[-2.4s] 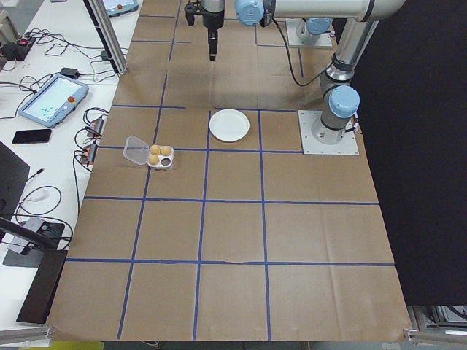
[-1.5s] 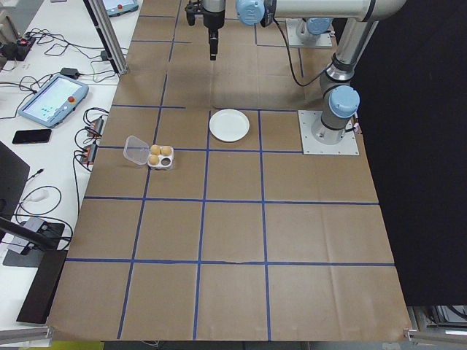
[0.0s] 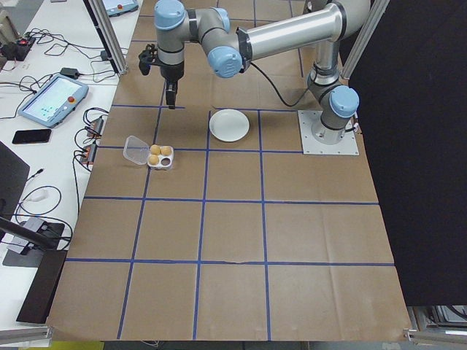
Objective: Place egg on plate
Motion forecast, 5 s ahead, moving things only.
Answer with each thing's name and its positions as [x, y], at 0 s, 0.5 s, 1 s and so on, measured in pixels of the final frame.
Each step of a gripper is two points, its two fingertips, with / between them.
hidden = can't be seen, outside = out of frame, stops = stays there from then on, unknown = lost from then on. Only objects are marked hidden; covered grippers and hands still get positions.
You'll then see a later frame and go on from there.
brown egg: [166, 151] [166, 151] [166, 151] [166, 151] [166, 151] [166, 151] [166, 151] [166, 151] [166, 151] [166, 150] [178, 138]
robot's left gripper: [175, 107]/[177, 89] [157, 133]/[163, 115] [164, 148]/[169, 130] [168, 157]/[173, 140] [167, 161]/[171, 144] [166, 161]/[170, 147] [166, 160]/[169, 147] [165, 157]/[167, 146] [165, 155]/[166, 148] [165, 153]/[166, 149] [164, 144]/[165, 140]

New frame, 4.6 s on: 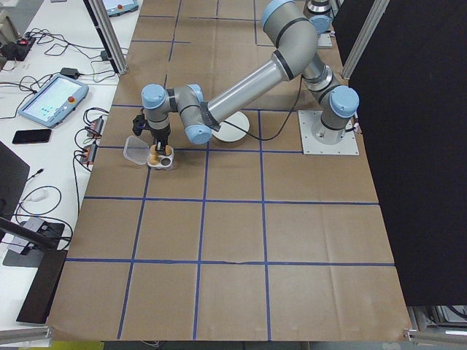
brown egg: [166, 150] [182, 134] [199, 118] [215, 102] [219, 110] [221, 119] [219, 123] [215, 124] stops
robot's left gripper: [165, 152]/[165, 149] [166, 138]/[167, 135] [185, 111]/[186, 107] [212, 101]/[212, 98] [223, 118]/[223, 115] [224, 127]/[224, 113] [220, 123]/[220, 109] [212, 107]/[212, 92] [190, 109]/[192, 94] [168, 127]/[175, 111] [151, 144]/[164, 129]

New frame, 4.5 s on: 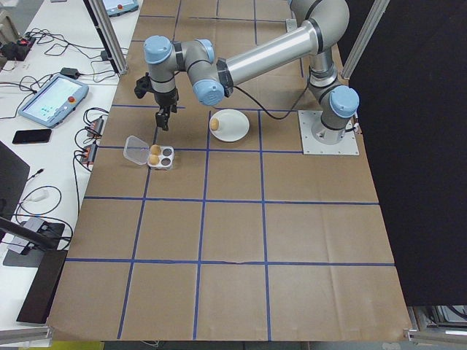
brown egg: [154, 160] [154, 160] [154, 160] [154, 160] [154, 160] [154, 160] [154, 160] [153, 160] [153, 160] [151, 156] [150, 150]
robot's left gripper: [168, 127]/[176, 111] [151, 144]/[164, 128] [144, 146]/[164, 135] [142, 153]/[163, 145] [144, 159]/[164, 151] [145, 161]/[163, 154] [147, 162]/[161, 156] [148, 162]/[159, 158] [149, 161]/[157, 159] [147, 159]/[154, 157] [148, 147]/[155, 144]

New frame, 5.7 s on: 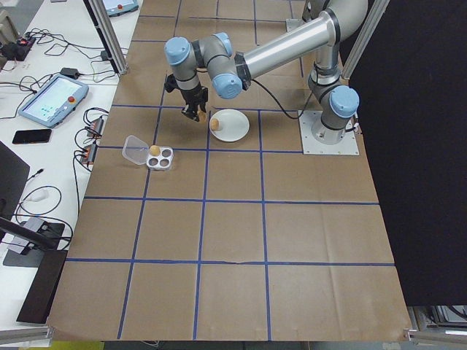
brown egg: [201, 116] [210, 118] [219, 119] [225, 123] [228, 129] [232, 135] stops
robot's left gripper: [196, 121]/[200, 116] [218, 112]/[220, 107] [221, 121]/[222, 116] [222, 126]/[224, 111] [218, 122]/[220, 107] [204, 110]/[207, 94] [173, 120]/[176, 103] [145, 139]/[148, 121] [146, 152]/[149, 135] [150, 158]/[153, 142] [152, 156]/[155, 144]

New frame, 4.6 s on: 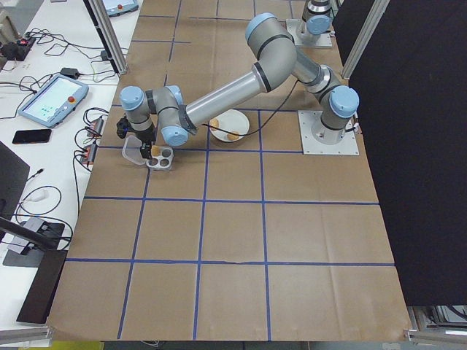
brown egg: [155, 151] [155, 151] [155, 150] [156, 150] [156, 149] [162, 139] [190, 113] [209, 110] [222, 113] [226, 120] [224, 122]
robot's left gripper: [150, 158]/[153, 142] [153, 156]/[155, 144] [154, 155]/[156, 146] [156, 153]/[157, 148] [156, 151]/[157, 149] [162, 135]/[162, 134] [189, 115]/[189, 114] [215, 107]/[215, 106] [227, 116]/[227, 115] [229, 124]/[227, 111] [229, 122]/[226, 108]

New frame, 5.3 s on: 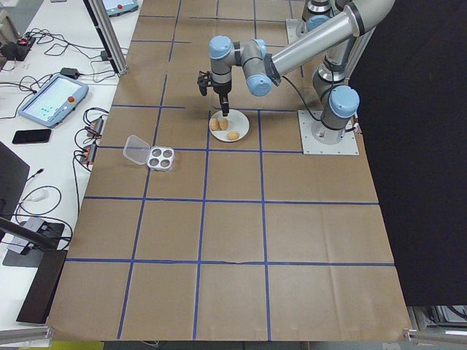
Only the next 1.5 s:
robot's left gripper: [225, 115]/[222, 101] [215, 90]/[212, 75] [214, 66]/[211, 52] [215, 62]/[214, 48]

